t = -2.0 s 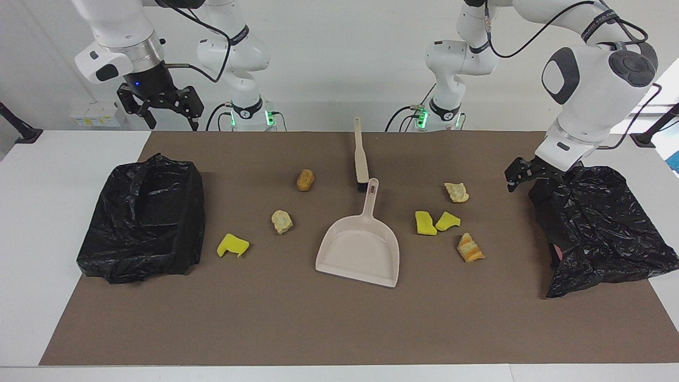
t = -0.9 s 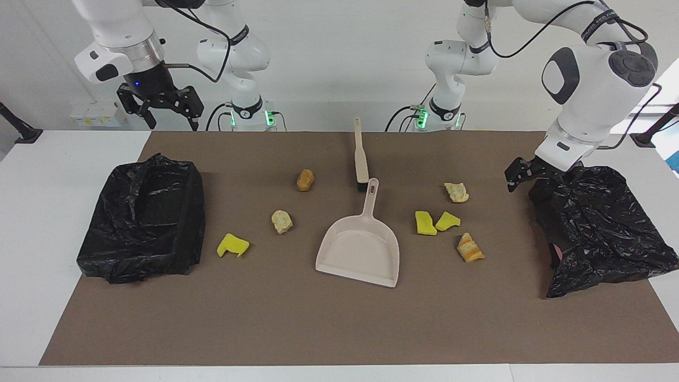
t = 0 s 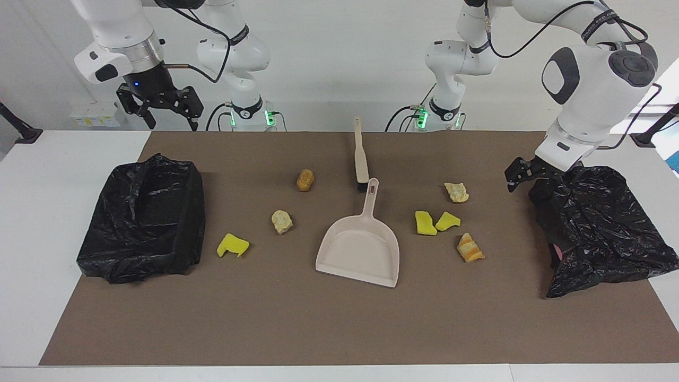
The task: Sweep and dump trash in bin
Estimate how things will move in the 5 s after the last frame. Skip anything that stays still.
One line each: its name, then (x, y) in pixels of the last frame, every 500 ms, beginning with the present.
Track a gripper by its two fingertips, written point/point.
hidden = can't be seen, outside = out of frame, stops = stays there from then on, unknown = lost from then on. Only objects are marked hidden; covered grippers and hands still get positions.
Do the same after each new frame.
robot's left gripper: (512, 189)/(548, 190) (512, 189)/(548, 190) (512, 189)/(548, 190) (516, 179)/(551, 179) (476, 170)/(506, 174) (443, 168)/(470, 173) (412, 151)/(438, 156) (375, 135)/(400, 140) (358, 131)/(382, 136) (355, 138)/(378, 143) (360, 142)/(369, 143)
robot's right gripper: (155, 126)/(194, 128) (154, 128)/(193, 131) (196, 145)/(233, 150) (263, 180)/(298, 185) (315, 199)/(346, 204) (346, 200)/(375, 205) (353, 202)/(382, 207) (359, 204)/(380, 207) (360, 208)/(370, 210) (352, 213)/(362, 212) (331, 220)/(338, 214)

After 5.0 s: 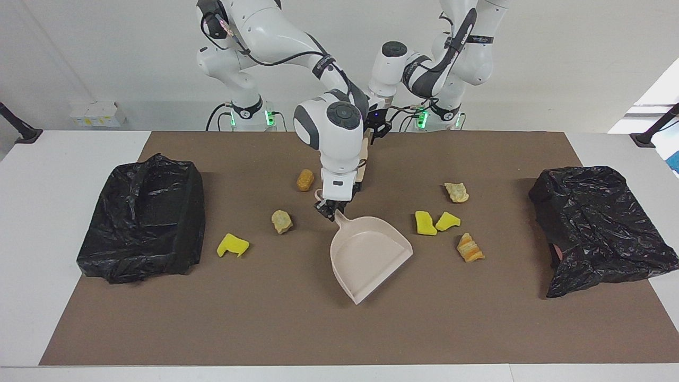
beige dustpan: (366, 250) (362, 244) (353, 237) (354, 233) (356, 232) (358, 231) stops
beige hand brush: (363, 155) (373, 159) (422, 174) (460, 179) (468, 168) (457, 175) (452, 196) (433, 209) (400, 210) (404, 212) (452, 223)
yellow sponge piece: (425, 223) (425, 223) (425, 223) (425, 223) (425, 223) (425, 223) (420, 228) (401, 233) (374, 241) (361, 245) (362, 245)
yellow sponge piece: (448, 221) (448, 221) (448, 221) (448, 221) (448, 221) (447, 222) (439, 232) (416, 239) (388, 244) (376, 245) (379, 246)
pale bread chunk: (456, 192) (456, 192) (456, 192) (456, 192) (456, 192) (454, 195) (444, 211) (421, 219) (386, 221) (368, 221) (368, 221)
robot's left gripper: (359, 141)/(371, 143) (370, 142)/(377, 142) (410, 156)/(417, 154) (446, 166)/(452, 163) (449, 154)/(453, 150) (438, 166)/(442, 162) (435, 185)/(441, 181) (425, 193)/(432, 191) (385, 188)/(392, 188) (389, 190)/(396, 189) (438, 203)/(445, 202)
robot's right gripper: (331, 219)/(339, 214) (323, 225)/(328, 217) (315, 229)/(317, 221) (317, 229)/(318, 220) (318, 229)/(319, 221) (322, 229)/(322, 220) stops

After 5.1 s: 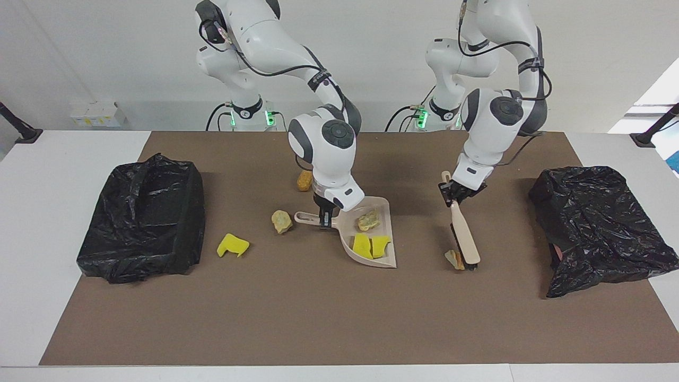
beige dustpan: (361, 229) (361, 229) (361, 229) (360, 229) (360, 229) (340, 238) (301, 232) (243, 214) (188, 197) (139, 185) (117, 187)
beige hand brush: (462, 225) (497, 237) (423, 229) (410, 226) (429, 222) (430, 207) (398, 183) (375, 166) (373, 162) stops
yellow sponge piece: (362, 245) (362, 245) (362, 245) (354, 235) (351, 232) (330, 240) (291, 234) (234, 215) (177, 199) (128, 186) (108, 187)
yellow sponge piece: (380, 246) (380, 246) (380, 246) (369, 238) (366, 236) (346, 245) (306, 239) (247, 221) (189, 203) (141, 192) (122, 194)
pale bread chunk: (368, 221) (368, 221) (368, 221) (369, 217) (369, 216) (352, 225) (317, 219) (263, 201) (209, 186) (162, 174) (142, 178)
striped croissant piece: (463, 259) (463, 259) (406, 254) (380, 250) (372, 249) (350, 260) (309, 257) (249, 238) (189, 222) (140, 208) (123, 211)
robot's left gripper: (449, 205)/(456, 204) (487, 216)/(495, 215) (421, 206)/(428, 207) (389, 199)/(397, 199) (426, 205)/(433, 205) (424, 188)/(432, 187) (386, 165)/(393, 164) (361, 144)/(367, 143) (357, 147)/(372, 146) (372, 154)/(396, 152) (432, 167)/(460, 168)
robot's right gripper: (323, 228)/(324, 220) (323, 228)/(323, 220) (323, 228)/(323, 220) (322, 228)/(323, 220) (322, 228)/(323, 220) (306, 233)/(308, 225) (259, 223)/(262, 214) (197, 204)/(202, 195) (139, 187)/(144, 178) (86, 173)/(92, 165) (63, 171)/(68, 163)

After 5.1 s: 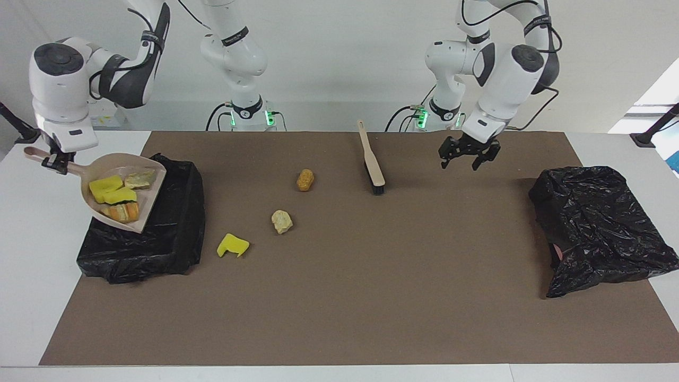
beige dustpan: (114, 188) (112, 185) (102, 174) (92, 169) (89, 168) (111, 168) (168, 188) (222, 215) (271, 241) (302, 254) (323, 260)
yellow sponge piece: (105, 188) (122, 188) (124, 181) (126, 184) (138, 195) stops
yellow sponge piece: (120, 195) (142, 205) (153, 211) stops
pale bread chunk: (140, 179) (161, 193) (171, 198) (171, 198) (171, 198) (171, 198) hidden (171, 198) stops
striped croissant piece: (121, 212) (137, 224) (149, 236) stops
robot's left gripper: (445, 167)/(474, 168) (500, 170)/(532, 169) (527, 162)/(559, 160) (524, 162)/(556, 160) (524, 162)/(556, 160) (530, 162)/(562, 159) stops
robot's right gripper: (62, 172)/(68, 163) (66, 162)/(72, 153) (48, 144)/(55, 136) (45, 140)/(50, 131) (47, 140)/(52, 130) (56, 128)/(63, 120) (123, 150)/(134, 144) (192, 172)/(204, 168) (251, 197)/(262, 195) (288, 209)/(299, 208) (313, 214)/(324, 213)

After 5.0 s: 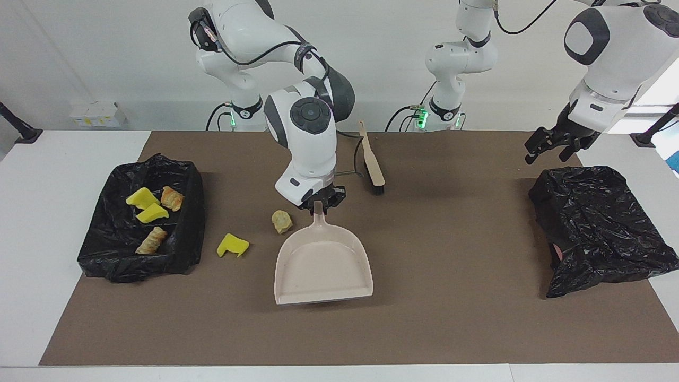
beige dustpan: (323, 260) (325, 262) (325, 263) (348, 267) (378, 257) (387, 249) stops
robot's left gripper: (531, 161)/(562, 158) (513, 185)/(544, 183) (454, 189)/(483, 188) (421, 169)/(448, 167) (450, 179)/(478, 177) (452, 186)/(480, 185) (457, 198)/(485, 197) (441, 215)/(471, 214) (390, 212)/(417, 208) (372, 206)/(397, 200) (368, 199)/(390, 195)
robot's right gripper: (313, 213)/(324, 212) (315, 216)/(326, 215) (317, 218)/(328, 217) (340, 222)/(350, 222) (366, 214)/(376, 213) (373, 211)/(384, 210) (359, 213)/(389, 210) (346, 201)/(379, 199) (340, 158)/(370, 156) (342, 143)/(369, 139) (352, 137)/(376, 132)

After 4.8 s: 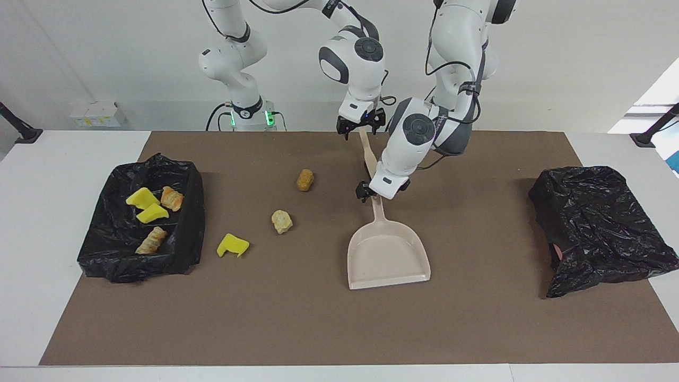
beige dustpan: (387, 249) (384, 247) (399, 249) (398, 254) (408, 264) (391, 238) (384, 217) (378, 211) stops
beige hand brush: (372, 161) (372, 161) (372, 161) (371, 161) (335, 156) (275, 181) (227, 218) (218, 234) (270, 222) (321, 204) (348, 192)
notched yellow sponge piece: (232, 245) (232, 245) (232, 245) (232, 245) (232, 245) (232, 245) (232, 245) (232, 245) (281, 228) (331, 207) (361, 194)
rounded pale bread chunk: (281, 221) (281, 221) (281, 221) (281, 221) (281, 221) (281, 221) (281, 221) (281, 221) (293, 209) (299, 201) (302, 209)
robot's left gripper: (364, 200)/(389, 196) (374, 197)/(387, 195) (376, 201)/(394, 200) (388, 210)/(397, 211) (412, 217)/(422, 220) (426, 208)/(433, 216) (425, 198)/(428, 206) (415, 188)/(419, 196) stops
robot's right gripper: (347, 138)/(373, 133) (351, 139)/(375, 134) (355, 140)/(370, 137) (360, 139)/(366, 138) (332, 131)/(339, 132) (283, 153)/(291, 156) (238, 185)/(246, 187) (223, 201)/(232, 203) (256, 198)/(264, 199) (314, 174)/(321, 174) (337, 165)/(344, 164)

